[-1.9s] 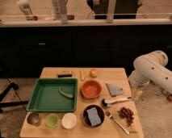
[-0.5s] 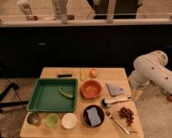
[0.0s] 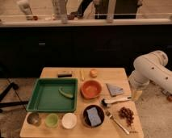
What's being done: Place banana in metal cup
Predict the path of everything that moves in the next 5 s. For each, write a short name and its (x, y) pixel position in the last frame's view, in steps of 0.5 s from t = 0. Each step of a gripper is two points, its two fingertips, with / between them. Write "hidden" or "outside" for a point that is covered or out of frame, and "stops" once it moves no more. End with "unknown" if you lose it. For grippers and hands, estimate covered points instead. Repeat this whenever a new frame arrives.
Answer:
robot's right gripper: (133, 100)/(128, 80) (133, 100)/(128, 80) (127, 95)/(117, 77) (123, 88)/(106, 77) (123, 87)/(105, 77) (115, 79)/(97, 71) (104, 70)/(86, 65) (96, 67)/(78, 64) (95, 67)/(77, 64) (94, 68)/(77, 64) (90, 71)/(79, 69)

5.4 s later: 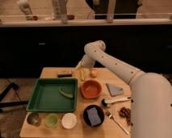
small yellow banana: (82, 75) (82, 75) (82, 75) (82, 75) (82, 75) (82, 75) (82, 75) (82, 75) (82, 75) (83, 75) (80, 72)
robot's right gripper: (90, 72)/(75, 70) (85, 72)/(71, 71) (85, 73)/(71, 72) (87, 75)/(74, 73) (88, 77)/(75, 75) (89, 78)/(76, 75) (88, 77)/(75, 75) (86, 77)/(77, 75) (84, 76)/(81, 76) (83, 75)/(80, 75) (81, 72)/(78, 72)

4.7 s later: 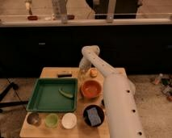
small yellow banana: (82, 74) (78, 71) (73, 70) (67, 75) (62, 81) (58, 88) (56, 90) (55, 92) (46, 99) (39, 103) (36, 106)
robot's right gripper: (83, 74)/(80, 74) (80, 71)/(77, 70) (74, 69)/(71, 69) (69, 73)/(65, 74) (62, 80)/(58, 81) (57, 87)/(53, 88) (57, 88)/(53, 88) (57, 88)/(53, 89) (46, 97)/(41, 98) (36, 100)/(32, 101) (35, 105)/(30, 107)

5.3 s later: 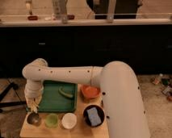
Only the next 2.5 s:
small yellow banana: (35, 108) (35, 108) (34, 110) (33, 113) (34, 117) (34, 121)
robot's right gripper: (34, 105)/(30, 107) (35, 105)/(30, 107) (35, 105)/(30, 107) (33, 110)/(28, 112) (32, 114)/(27, 116) (33, 117)/(28, 118)

